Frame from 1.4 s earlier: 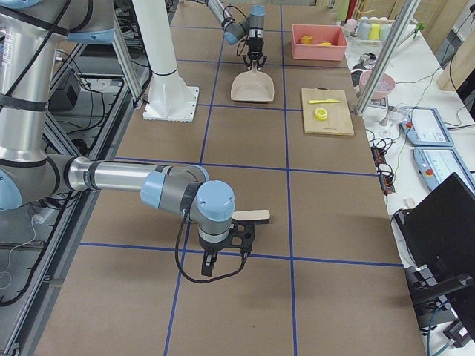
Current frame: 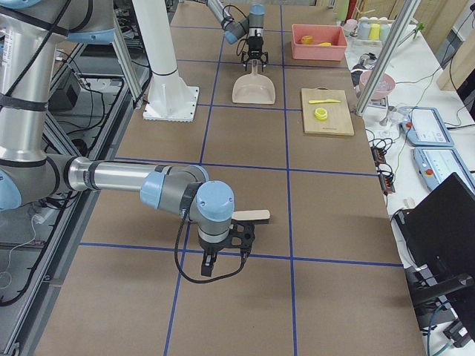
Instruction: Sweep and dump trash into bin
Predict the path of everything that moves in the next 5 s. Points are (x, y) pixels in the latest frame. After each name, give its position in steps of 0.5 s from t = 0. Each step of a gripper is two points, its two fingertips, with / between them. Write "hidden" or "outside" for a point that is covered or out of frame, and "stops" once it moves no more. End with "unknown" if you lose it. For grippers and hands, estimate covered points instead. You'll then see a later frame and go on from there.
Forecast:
robot's left gripper: (261, 76)/(246, 75) (262, 65)/(246, 65) (278, 53)/(263, 57) (291, 37)/(278, 45) (290, 26)/(279, 33) (282, 8)/(275, 12) outside outside outside/(254, 2) stops
robot's right gripper: (215, 242)/(209, 269) (215, 241)/(209, 269) (215, 242)/(208, 270) (215, 244)/(207, 272) (216, 244)/(208, 272) (216, 243)/(209, 272) (216, 247)/(208, 276) (219, 256)/(213, 286) (226, 262)/(223, 292) (237, 248)/(234, 276) (239, 236)/(238, 262)

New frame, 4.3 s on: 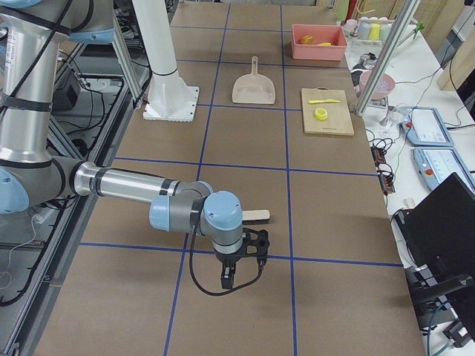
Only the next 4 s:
robot's right gripper: (233, 254)/(230, 283) (239, 241)/(236, 268) (239, 231)/(239, 258) (239, 231)/(239, 257) (239, 231)/(239, 257) (239, 231)/(239, 257) stops

